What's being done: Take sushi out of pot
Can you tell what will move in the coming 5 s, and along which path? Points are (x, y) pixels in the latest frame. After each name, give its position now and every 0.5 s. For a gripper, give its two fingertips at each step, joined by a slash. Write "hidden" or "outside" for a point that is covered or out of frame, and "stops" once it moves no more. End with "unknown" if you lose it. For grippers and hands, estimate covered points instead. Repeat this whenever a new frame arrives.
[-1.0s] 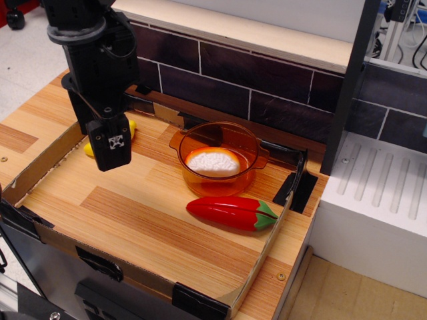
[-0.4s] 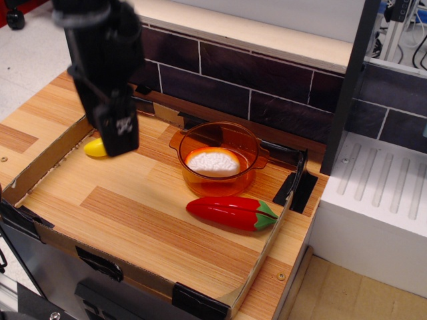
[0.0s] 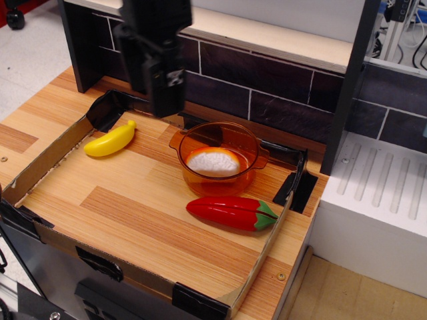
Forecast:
orange and white toy sushi: (213, 166) (213, 166) (213, 166) (213, 166) (213, 166) (213, 166) (215, 164) (212, 132) (189, 139) (109, 172) (112, 191)
black robot gripper: (168, 113)/(142, 90) (208, 116)/(185, 87) (209, 141)/(193, 105) (222, 156)/(204, 127) (223, 171)/(206, 140) (224, 177)/(209, 145) (222, 177)/(207, 151) (223, 143)/(204, 117) (197, 149)/(180, 121) (112, 187)/(104, 154) (111, 206)/(116, 177)

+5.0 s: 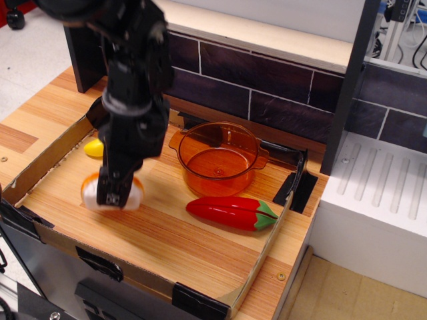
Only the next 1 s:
orange and white toy sushi: (112, 191) (115, 200) (115, 202)
black robot gripper: (111, 206)/(116, 177) (116, 218)/(121, 182) (117, 147)/(109, 113)

